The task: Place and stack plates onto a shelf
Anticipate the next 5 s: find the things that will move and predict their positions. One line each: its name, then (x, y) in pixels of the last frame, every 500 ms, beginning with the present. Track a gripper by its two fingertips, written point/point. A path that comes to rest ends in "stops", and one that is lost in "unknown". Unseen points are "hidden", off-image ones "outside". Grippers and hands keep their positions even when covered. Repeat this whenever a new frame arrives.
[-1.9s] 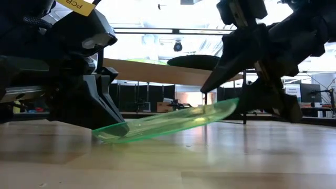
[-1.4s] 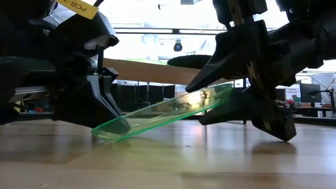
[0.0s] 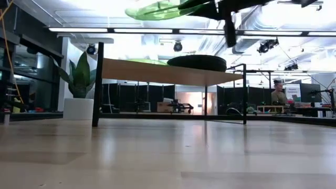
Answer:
translucent green plate: (165, 10) (151, 26) (142, 39) (143, 45) (144, 50) (147, 50) (145, 50) (144, 51) (144, 52) (144, 53) (144, 58)
robot's right gripper: (180, 12)/(180, 12) (157, 29)/(157, 29) (153, 41)/(153, 41) (151, 45)/(153, 46) (148, 42)/(154, 49) (153, 44)/(160, 49) (149, 40)/(156, 46) (150, 45)/(157, 51) (155, 39)/(162, 44) (159, 40)/(166, 44) (160, 42)/(167, 46)

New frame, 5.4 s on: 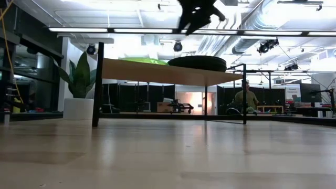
robot's left gripper: outside outside (95, 17)/(95, 17) (80, 38)/(80, 38) (77, 44)/(77, 44) (78, 45)/(78, 45) (78, 45)/(78, 45) (78, 45)/(78, 45) (75, 45)/(75, 45) (73, 35)/(73, 35) (71, 34)/(71, 34)
robot's right gripper: (177, 33)/(183, 35) (222, 24)/(223, 24) (241, 44)/(241, 44) (247, 33)/(247, 33) (253, 33)/(253, 33) (236, 50)/(236, 50) (251, 62)/(251, 62) (262, 72)/(262, 72) (262, 72)/(262, 72) (264, 41)/(264, 41) (264, 43)/(264, 43)

